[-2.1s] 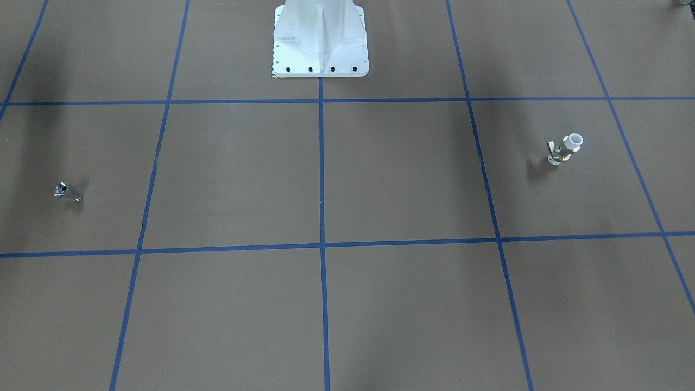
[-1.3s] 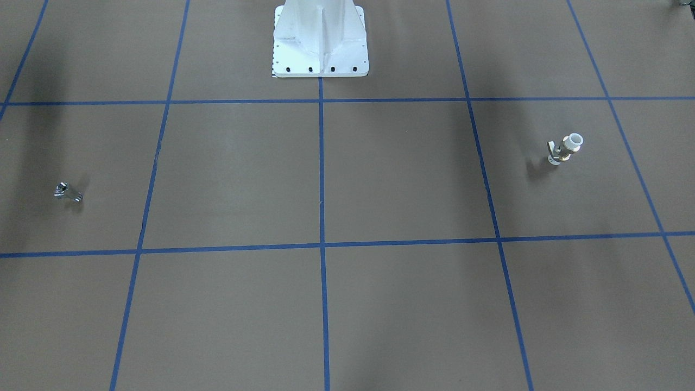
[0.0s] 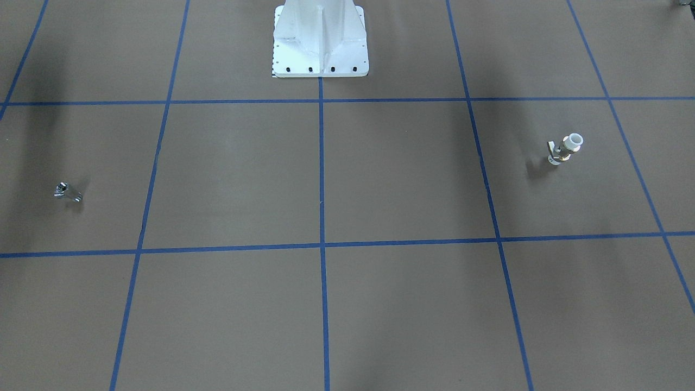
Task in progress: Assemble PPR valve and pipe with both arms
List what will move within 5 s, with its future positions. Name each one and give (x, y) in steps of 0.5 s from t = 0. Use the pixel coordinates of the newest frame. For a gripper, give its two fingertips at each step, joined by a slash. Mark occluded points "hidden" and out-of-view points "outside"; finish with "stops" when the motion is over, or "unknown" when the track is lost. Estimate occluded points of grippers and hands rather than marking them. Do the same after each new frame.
white PPR valve: (564, 150) (564, 150) (564, 150) (564, 150) (564, 150) (564, 150) (561, 147) (540, 147) (462, 152) (404, 165) (361, 185)
robot's left gripper: outside outside/(675, 127) (648, 146)/(611, 138) (601, 152)/(565, 144) (596, 146)/(561, 140) (592, 143)/(557, 139) (580, 145)/(562, 142) (569, 138)/(555, 136) (504, 143)/(490, 144) (367, 161)/(352, 164) (329, 189)/(314, 193)

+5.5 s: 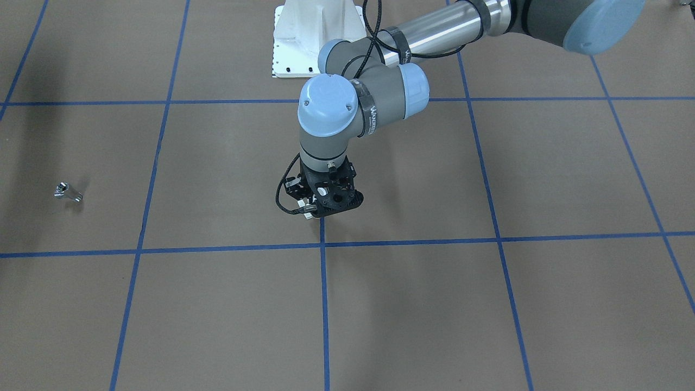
robot's left gripper: (327, 195)/(312, 199) (328, 194)/(313, 198) (331, 193)/(316, 197) (332, 193)/(317, 197) (333, 193)/(316, 197) (334, 192)/(314, 197) (352, 171)/(315, 178) (417, 147)/(376, 147) (463, 130)/(426, 128) (472, 129)/(435, 127) (471, 128)/(435, 127)
robot's right gripper: outside outside outside outside outside outside outside (31, 144)/outside (97, 179)/(62, 176) (91, 183)/(58, 177) (83, 188)/(53, 181)

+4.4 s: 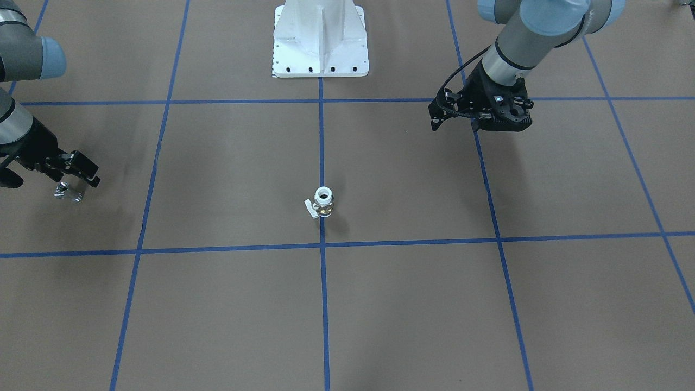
chrome pipe fitting: (68, 192) (68, 192) (68, 192) (75, 195) (85, 200) (94, 204) (173, 198) (259, 191) (300, 188) (311, 187) (315, 184)
robot's left gripper: (472, 129)/(435, 127) (471, 128)/(435, 127) (471, 128)/(435, 127) (471, 128)/(434, 127) (473, 128)/(436, 127) (532, 124)/(494, 121) (603, 129)/(565, 127) (618, 134)/(579, 132) stops
robot's right gripper: (97, 183)/(63, 178) (82, 186)/(52, 179) (85, 194)/(55, 186) (80, 192)/(56, 186) (70, 190)/(59, 187) (93, 201)/(82, 198) (187, 195)/(175, 190) (279, 187)/(267, 182) (310, 190)/(298, 184) (320, 187)/(308, 182) (323, 185)/(311, 179)

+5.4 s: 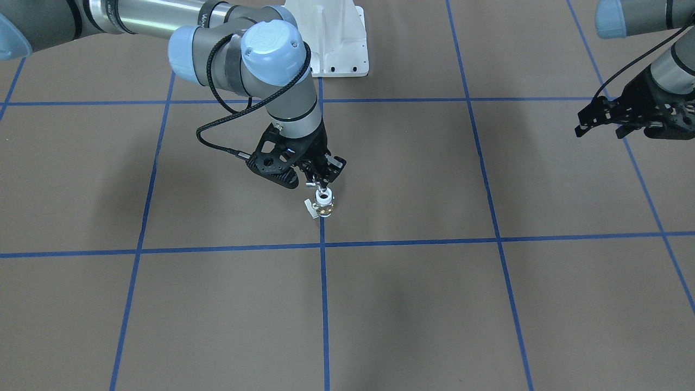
robot's right gripper: (324, 184)/(312, 178) (325, 184)/(313, 179) (324, 186)/(312, 181) (324, 190)/(312, 185) (325, 188)/(313, 183) (326, 187)/(314, 182) (326, 189)/(314, 184) (326, 192)/(315, 187) (326, 194)/(314, 189) (334, 196)/(307, 185) (339, 191)/(302, 177)

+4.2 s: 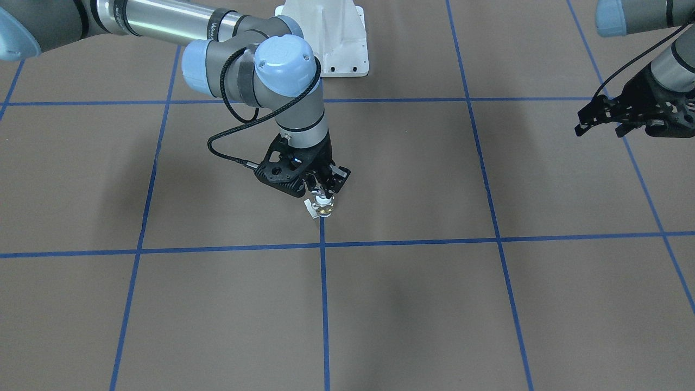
robot's left gripper: (616, 134)/(578, 133) (617, 134)/(579, 132) (619, 132)/(581, 131) (666, 136)/(624, 132) outside/(667, 132) outside/(680, 133) outside outside outside outside outside
robot's right gripper: (327, 195)/(314, 189) (339, 195)/(304, 181) (315, 185)/(279, 171) (186, 172)/(148, 163) (26, 161)/outside outside outside outside outside outside outside

